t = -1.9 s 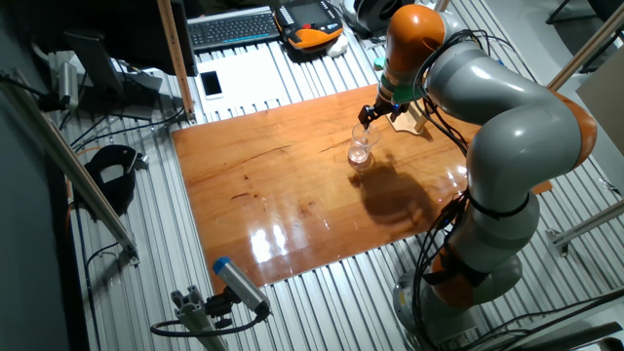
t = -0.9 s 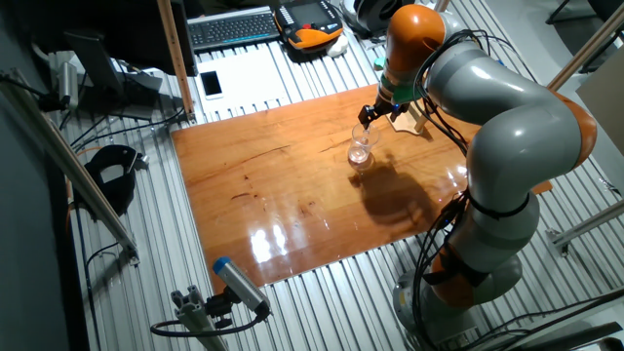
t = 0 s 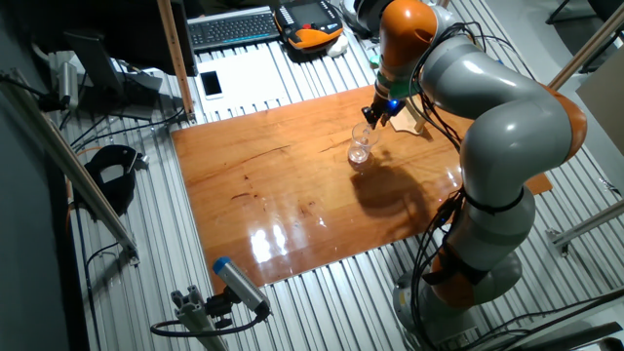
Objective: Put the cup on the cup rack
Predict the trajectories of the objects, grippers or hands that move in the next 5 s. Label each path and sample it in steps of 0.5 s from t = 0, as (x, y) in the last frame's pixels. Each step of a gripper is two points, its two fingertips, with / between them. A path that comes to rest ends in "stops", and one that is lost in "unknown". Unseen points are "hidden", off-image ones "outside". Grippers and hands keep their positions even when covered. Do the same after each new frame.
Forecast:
black robot gripper: (373, 128)/(383, 126) (377, 127)/(380, 127) (377, 127)/(379, 127) (377, 127)/(379, 127) (377, 127)/(379, 127) (375, 127)/(377, 127) (370, 126)/(371, 126) (367, 126)/(369, 126) (364, 126)/(366, 126) stops

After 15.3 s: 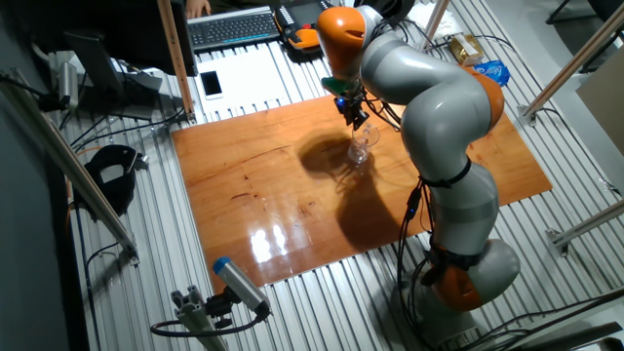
clear plastic cup: (363, 144) (363, 144) (363, 144) (363, 144) (363, 144) (363, 144) (364, 144) (366, 143) (369, 135) (372, 128) (376, 121)
black robot gripper: (355, 130)/(357, 129) (356, 130)/(358, 129) (357, 131)/(359, 130) (358, 133)/(360, 132) (358, 134)/(360, 133) (359, 135)/(361, 134) (358, 135)/(360, 134) (359, 133)/(361, 132) (362, 126)/(364, 125) (366, 120)/(368, 119) (371, 114)/(373, 113)

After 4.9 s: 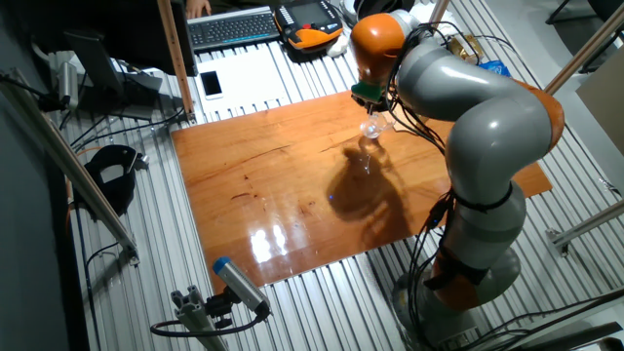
clear plastic cup: (374, 122) (381, 120) (387, 119) (391, 118) (396, 120) (395, 120) (394, 120) (394, 121) (395, 120) (397, 116) (398, 112)
black robot gripper: (370, 114)/(371, 113) (376, 112)/(378, 111) (382, 112)/(384, 111) (386, 112)/(388, 111) (390, 114)/(392, 113) (389, 114)/(391, 113) (388, 114)/(390, 113) (387, 115)/(389, 114) (388, 114)/(390, 113) (389, 111)/(391, 110) (391, 109)/(393, 108)

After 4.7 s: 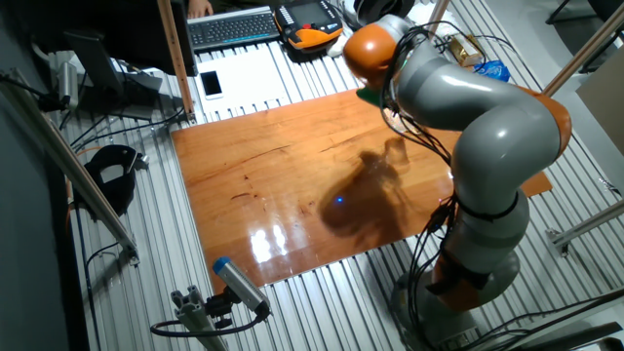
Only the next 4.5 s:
clear plastic cup: (398, 114) (399, 111) (402, 109) (406, 107) (409, 106) (411, 105) (414, 107) stops
black robot gripper: (390, 110)/(392, 109) (391, 108)/(393, 107) (395, 106)/(397, 105) (399, 104)/(401, 103) (402, 103)/(404, 102) (406, 102)/(408, 101) (408, 103)/(410, 102) stops

